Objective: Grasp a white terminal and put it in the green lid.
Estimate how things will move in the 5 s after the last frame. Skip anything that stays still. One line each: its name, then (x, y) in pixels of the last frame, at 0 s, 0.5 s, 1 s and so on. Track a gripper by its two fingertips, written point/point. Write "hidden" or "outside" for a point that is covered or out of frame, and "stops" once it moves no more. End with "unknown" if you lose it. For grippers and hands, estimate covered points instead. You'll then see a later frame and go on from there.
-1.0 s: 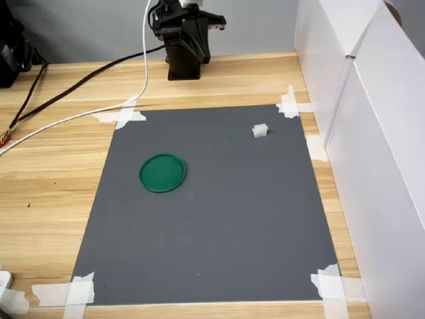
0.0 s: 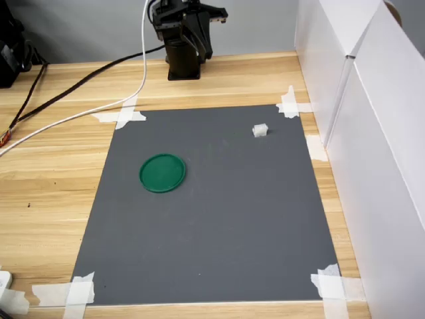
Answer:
gripper: (209, 60)/(209, 60) (208, 55)/(207, 55) (222, 70)/(222, 70) (253, 82)/(253, 82) (261, 80)/(258, 84) (267, 80)/(258, 100) (260, 87)/(262, 108) (257, 98)/(257, 120) (257, 113)/(257, 135) (262, 116)/(260, 140) (262, 122)/(260, 135)

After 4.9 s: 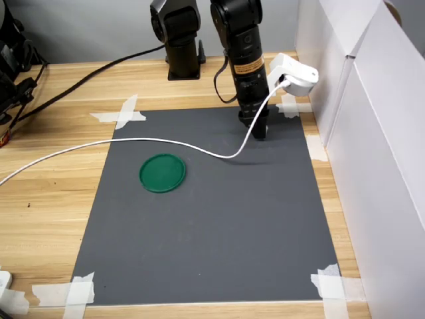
white terminal: (260, 130) (260, 130) (254, 113) (228, 103) (180, 119) (154, 148) (161, 163) (163, 165) stops
gripper: (262, 120)/(260, 137) (262, 127)/(261, 130) (259, 118)/(258, 121) (234, 98)/(231, 102) (183, 116)/(179, 119) (151, 147)/(146, 150) (167, 161)/(163, 165) (171, 162)/(163, 168) (173, 156)/(148, 171) (148, 102)/(145, 102) (144, 59)/(144, 59)

